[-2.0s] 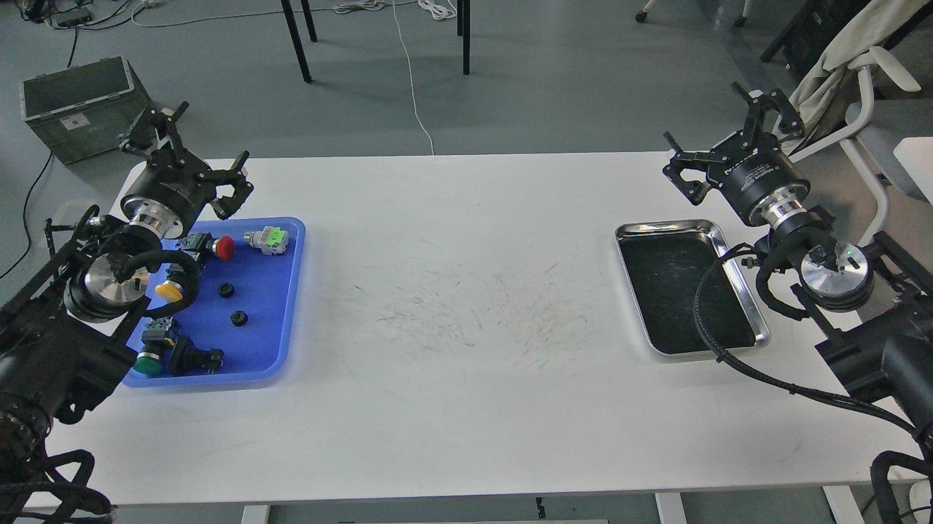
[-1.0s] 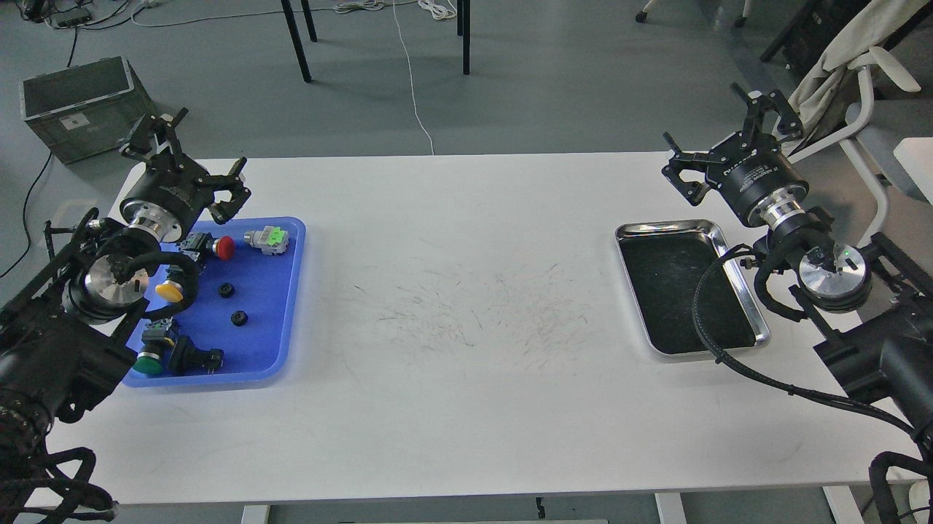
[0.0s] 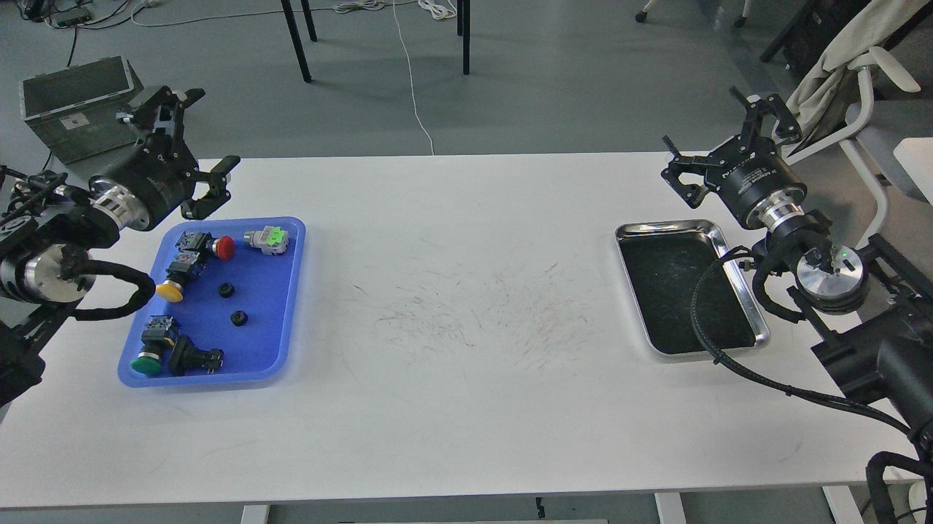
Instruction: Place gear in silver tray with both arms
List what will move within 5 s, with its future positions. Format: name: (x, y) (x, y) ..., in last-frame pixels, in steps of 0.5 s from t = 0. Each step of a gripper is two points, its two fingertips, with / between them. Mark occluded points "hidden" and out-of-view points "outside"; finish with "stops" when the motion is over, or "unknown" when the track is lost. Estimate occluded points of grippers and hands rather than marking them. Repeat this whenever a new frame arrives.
robot's left gripper: (201, 94)/(237, 153) (183, 96)/(186, 160) (145, 96)/(110, 138) (164, 209)/(102, 212) (222, 259)/(166, 250) (263, 276)/(214, 266) (255, 286)/(215, 279) (249, 291)/(222, 286) (238, 286)/(233, 285) (264, 134)/(258, 131) (517, 215)/(512, 213)
robot's right gripper: (736, 93)/(674, 136) (737, 89)/(674, 133) (734, 93)/(673, 137) (736, 92)/(674, 136) (739, 96)/(678, 140) (748, 104)/(687, 147) (749, 106)/(688, 149) (749, 107)/(688, 150) (750, 111)/(690, 154) (748, 112)/(688, 155) (768, 106)/(707, 151)

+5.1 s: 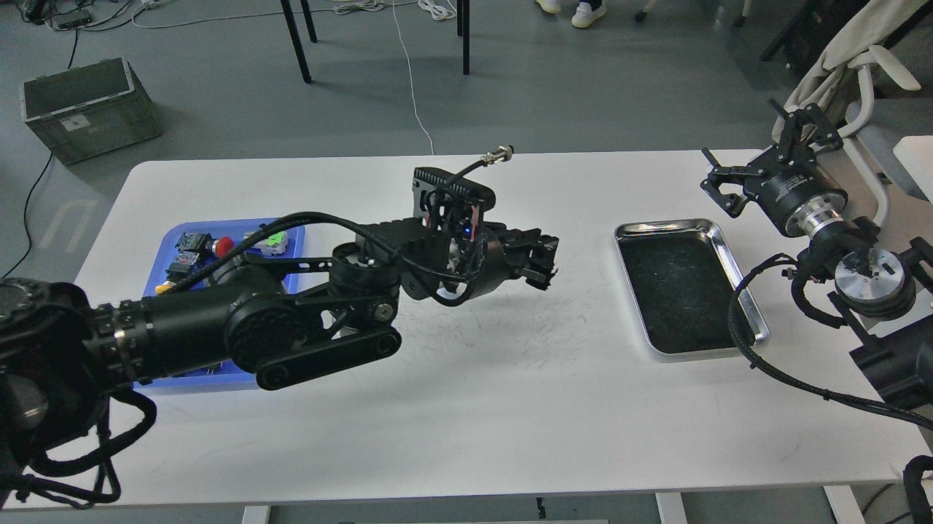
robot's left gripper: (554, 242)/(549, 240) (567, 281)/(562, 279) (567, 295)/(561, 292) (560, 326)/(551, 323) (573, 342)/(524, 324) (587, 266)/(532, 258) (492, 14)/(463, 71) outside/(249, 60) (118, 85)/(183, 131) (86, 93)/(154, 138) (65, 91)/(137, 137)
robot's right gripper: (774, 104)/(713, 149) (787, 101)/(725, 147) (785, 101)/(723, 147) (772, 111)/(713, 157) (772, 109)/(713, 156) (774, 103)/(714, 150) (774, 72)/(711, 122) (718, 42)/(664, 102) (511, 136)/(540, 185) (520, 295)/(577, 289) (503, 325)/(559, 311)

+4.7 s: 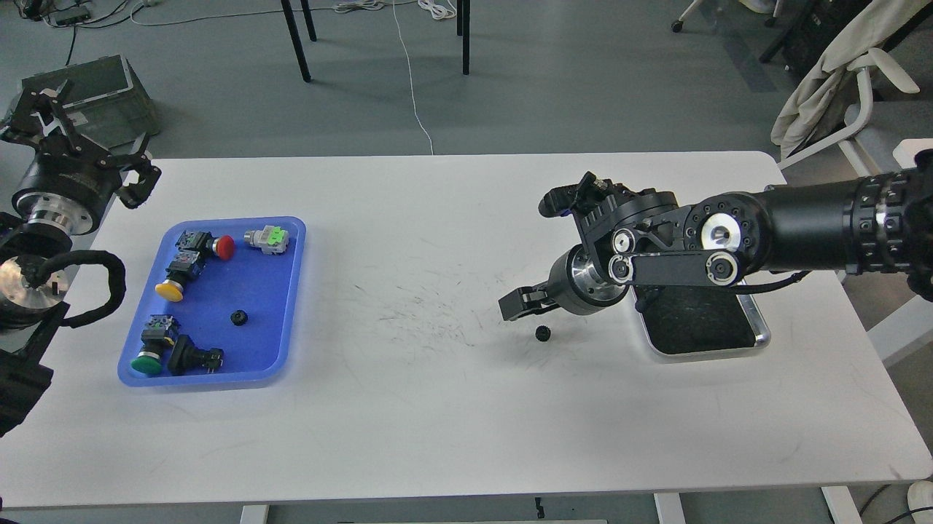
small black gear: (542, 333) (542, 333) (542, 333) hidden hidden hidden hidden hidden (682, 258) stops
robot's left gripper: (73, 87)/(145, 133) (55, 91)/(129, 135) (53, 91)/(128, 135) (52, 93)/(127, 137) (47, 93)/(122, 138) (44, 99)/(119, 142) (44, 99)/(118, 142) (35, 96)/(111, 140) (35, 96)/(110, 141) (13, 11)/(86, 79) (151, 58)/(145, 119)
robot's right gripper: (515, 313)/(571, 300) (498, 330)/(551, 316) (518, 338)/(564, 325) (535, 337)/(554, 331) (548, 320)/(549, 320) (661, 201)/(662, 201) (691, 252)/(691, 252) (664, 252)/(707, 261) (645, 172)/(689, 198) outside/(723, 24) (775, 96)/(715, 150)

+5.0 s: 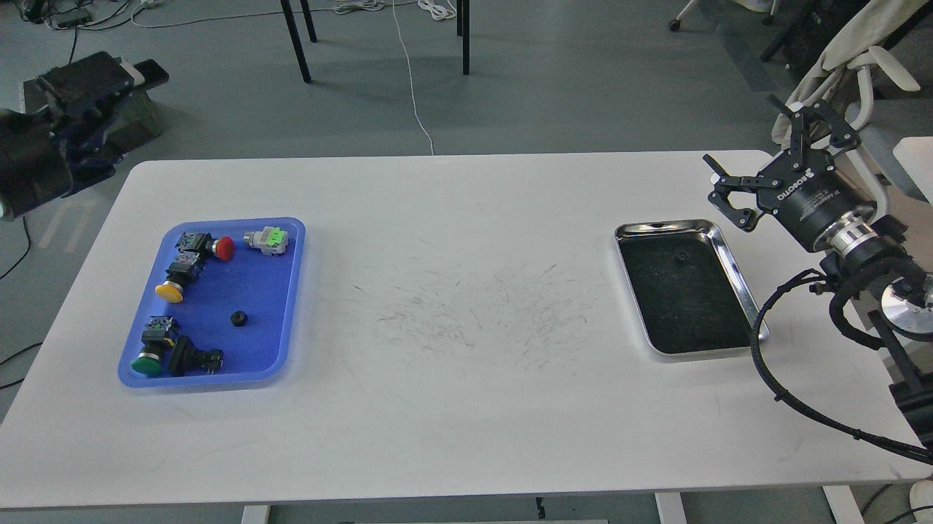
robot's left gripper: (155, 63)/(146, 122) (253, 235)/(205, 231) (248, 300)/(199, 279) (260, 318)/(221, 301) (255, 319)/(229, 307) (250, 316)/(240, 312) (249, 243)/(244, 240) (417, 128)/(411, 124) (568, 257)/(562, 253) (516, 288)/(510, 285) (532, 303)/(526, 299)
robot's right gripper: (775, 98)/(715, 152) (744, 153)/(686, 199) (740, 164)/(684, 210) (744, 166)/(687, 212) (752, 165)/(694, 210) (753, 165)/(695, 210) (759, 160)/(701, 206) (789, 149)/(727, 194) (802, 105)/(737, 154) (798, 90)/(734, 141) (794, 93)/(732, 144)

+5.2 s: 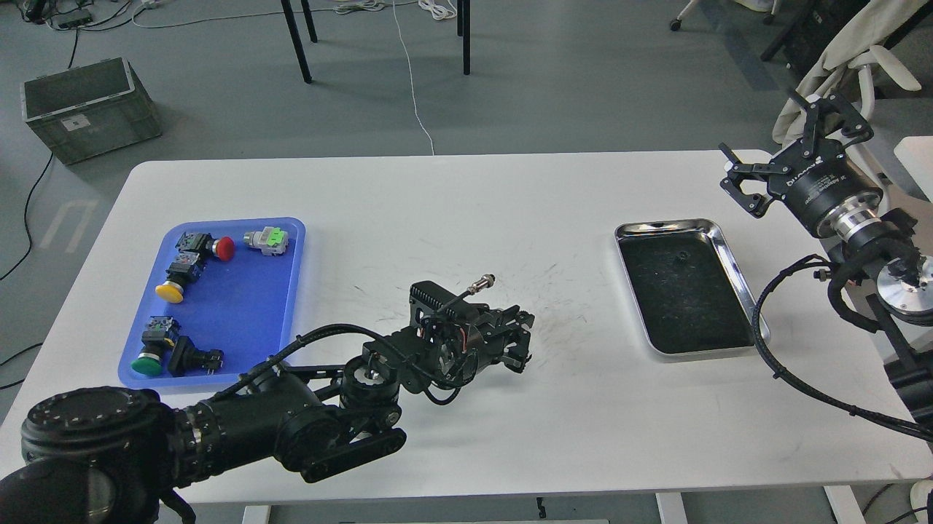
robot's left gripper: (532, 318)/(524, 313) (539, 352)/(517, 338) (567, 342)/(519, 315) (535, 93)/(487, 118) (447, 19)/(445, 84) (378, 24)/(406, 89) (323, 46)/(364, 101) (261, 71)/(307, 121) (251, 77)/(297, 126) (231, 72)/(279, 122) (215, 70)/(264, 120)
robot's right gripper: (793, 93)/(731, 143) (769, 114)/(713, 164) (776, 107)/(718, 158) (773, 70)/(715, 128) (691, 59)/(666, 129) (582, 144)/(612, 194) (587, 257)/(635, 278) (520, 308)/(572, 316) (522, 344)/(576, 337) (492, 339)/(544, 327) (494, 353)/(538, 338)

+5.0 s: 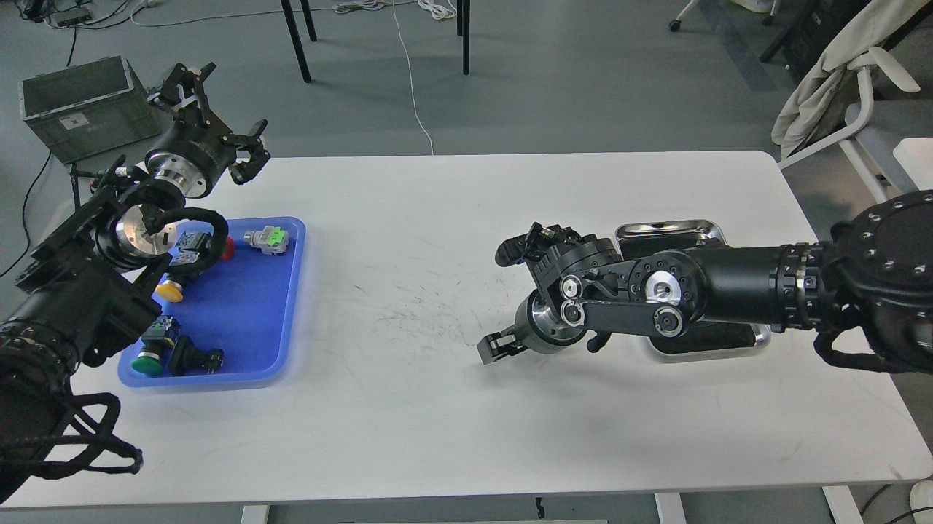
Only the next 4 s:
robot's left gripper: (215, 70)/(264, 120) (213, 71)/(262, 121) (210, 74)/(259, 123) (212, 72)/(260, 122) (213, 68)/(262, 118) (203, 66)/(253, 116) (201, 67)/(251, 118) (206, 66)/(255, 117) (196, 56)/(248, 106)
robot's right gripper: (495, 354)/(539, 338) (508, 352)/(535, 342) (540, 331)/(541, 331) (641, 240)/(642, 240) (704, 280)/(705, 279) (677, 307)/(717, 267) (637, 245)/(688, 217) (669, 64)/(707, 104) (756, 59)/(700, 117)

